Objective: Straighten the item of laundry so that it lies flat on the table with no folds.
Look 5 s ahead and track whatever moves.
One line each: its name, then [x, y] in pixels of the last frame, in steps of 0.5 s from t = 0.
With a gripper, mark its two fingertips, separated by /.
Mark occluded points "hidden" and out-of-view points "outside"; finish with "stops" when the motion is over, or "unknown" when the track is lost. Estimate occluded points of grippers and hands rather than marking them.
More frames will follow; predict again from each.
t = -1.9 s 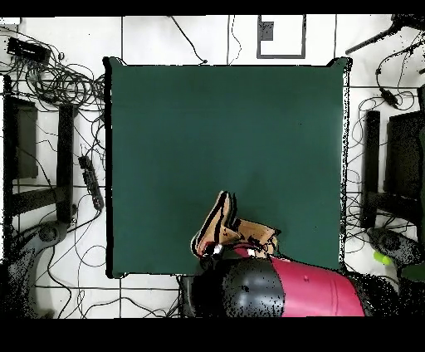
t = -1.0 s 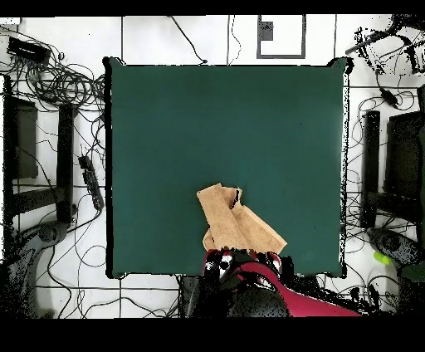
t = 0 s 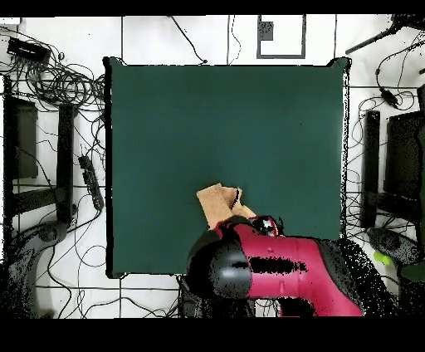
gripper: [249, 220]/[266, 218] [238, 209]/[253, 209] [237, 192]/[251, 192] [246, 190]/[260, 191] [252, 187]/[264, 191] [232, 189]/[243, 193] [210, 188]/[221, 191] [206, 196]/[218, 196] [217, 196]/[229, 196] [233, 186]/[247, 187] [238, 180]/[251, 180]

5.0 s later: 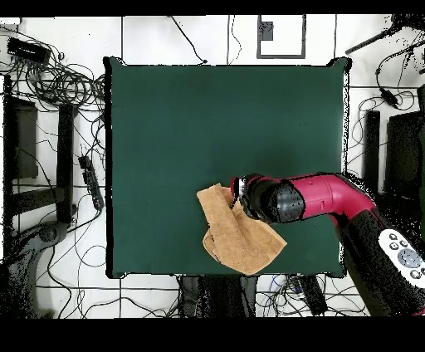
tan towel: [239, 232] [239, 232] [239, 232] [239, 232] [239, 231] [240, 230] [239, 228] [238, 222] [238, 216] [238, 214] [241, 209]
gripper: [238, 180]/[251, 180] [237, 180]/[250, 180] [236, 185]/[249, 185] [229, 191]/[241, 191] [224, 201]/[236, 201] [230, 209]/[242, 209] [242, 203]/[242, 203] [245, 186]/[245, 186] [244, 180]/[244, 180] [246, 177]/[246, 177] [258, 172]/[258, 172]

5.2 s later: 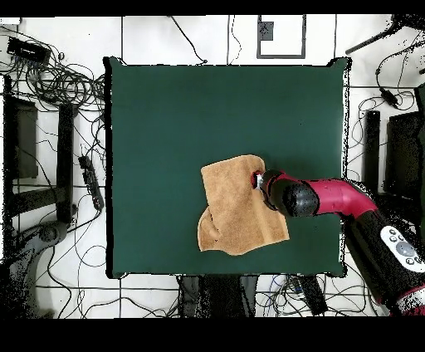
tan towel: [242, 207] [242, 207] [242, 207] [243, 206] [246, 201] [261, 186] [273, 178] [278, 175] stops
gripper: [259, 171]/[259, 171] [259, 172]/[259, 172] [259, 171]/[259, 171] [259, 171]/[259, 171] [263, 169]/[263, 169] [291, 159]/[291, 159] [314, 151]/[320, 147] [319, 142]/[331, 136] [324, 138]/[337, 131] [292, 131]/[306, 126] [271, 135]/[286, 133]

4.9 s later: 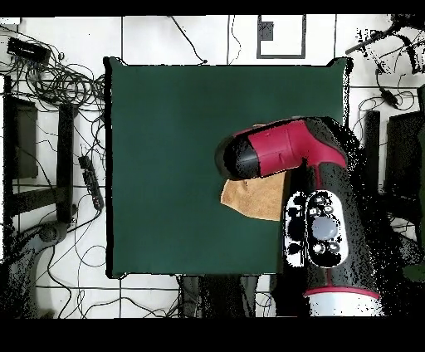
gripper: [271, 133]/[286, 131] [282, 144]/[297, 144] [277, 154]/[291, 157] [260, 162]/[274, 166] [239, 168]/[251, 173] [230, 178]/[242, 183] [231, 183]/[242, 187] [233, 183]/[244, 188] [234, 187]/[245, 192] [233, 186]/[244, 192] [237, 178]/[248, 185]

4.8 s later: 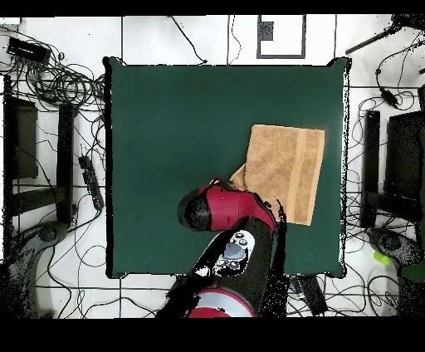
tan towel: [278, 175] [278, 175] [278, 175] [278, 175] [278, 175] [278, 175] [279, 175] [281, 174] [286, 171] [285, 169] [277, 168]
gripper: [235, 182]/[246, 189] [239, 176]/[250, 182] [240, 173]/[251, 180] [231, 171]/[242, 178] [217, 172]/[227, 179] [223, 180]/[233, 186] [232, 180]/[242, 186] [242, 181]/[242, 181] [251, 175]/[251, 175] [246, 167]/[246, 167] [226, 169]/[226, 169]

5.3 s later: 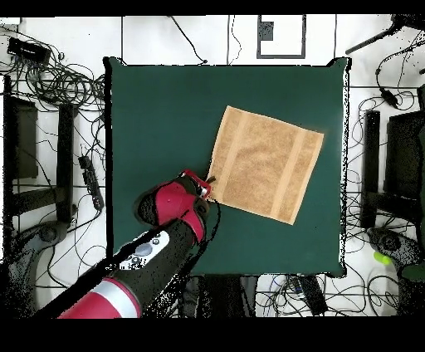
gripper: [212, 176]/[212, 176] [207, 175]/[210, 178] [204, 170]/[213, 177] [206, 152]/[215, 162] [222, 143]/[232, 155] [233, 152]/[244, 162] [235, 155]/[247, 163] [228, 155]/[241, 161] stops

